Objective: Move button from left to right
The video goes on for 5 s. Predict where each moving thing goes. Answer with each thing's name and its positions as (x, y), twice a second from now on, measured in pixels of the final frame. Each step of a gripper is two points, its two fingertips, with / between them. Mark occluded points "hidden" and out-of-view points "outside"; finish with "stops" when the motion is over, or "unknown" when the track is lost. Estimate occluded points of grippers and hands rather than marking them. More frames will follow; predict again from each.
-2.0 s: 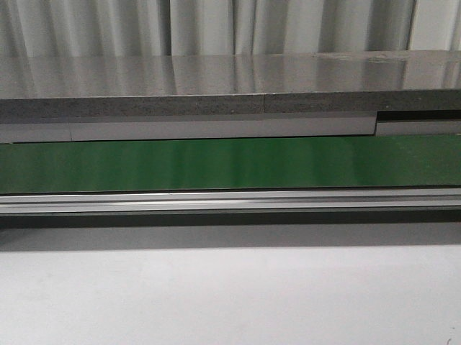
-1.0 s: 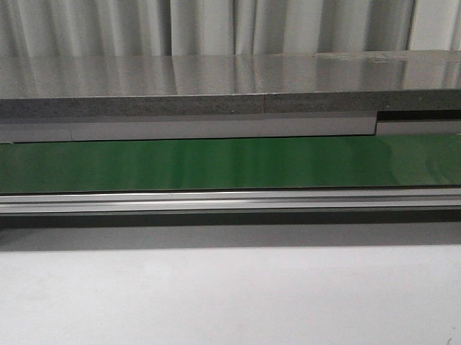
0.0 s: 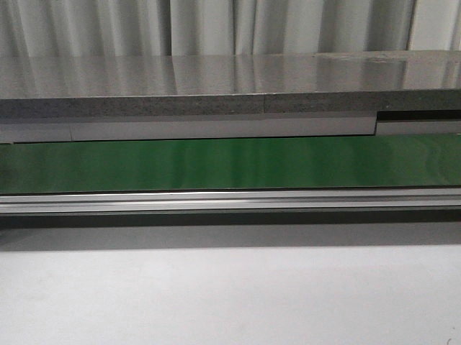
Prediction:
yellow-capped push button: hidden (1, 152) (11, 156) (36, 157) (68, 157) (101, 156) (133, 156) (165, 155) (198, 155) (232, 154) (265, 154)

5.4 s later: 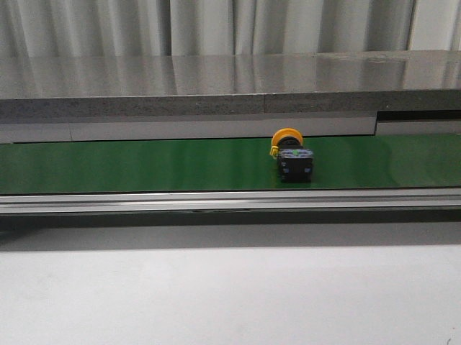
yellow-capped push button: (292, 153) (326, 153) (362, 152) (397, 152) (403, 129) hidden hidden hidden hidden hidden hidden
black gripper: outside outside (398, 84)/(460, 83) (368, 162)/(426, 161) (385, 149)/(422, 148) outside outside outside outside outside outside

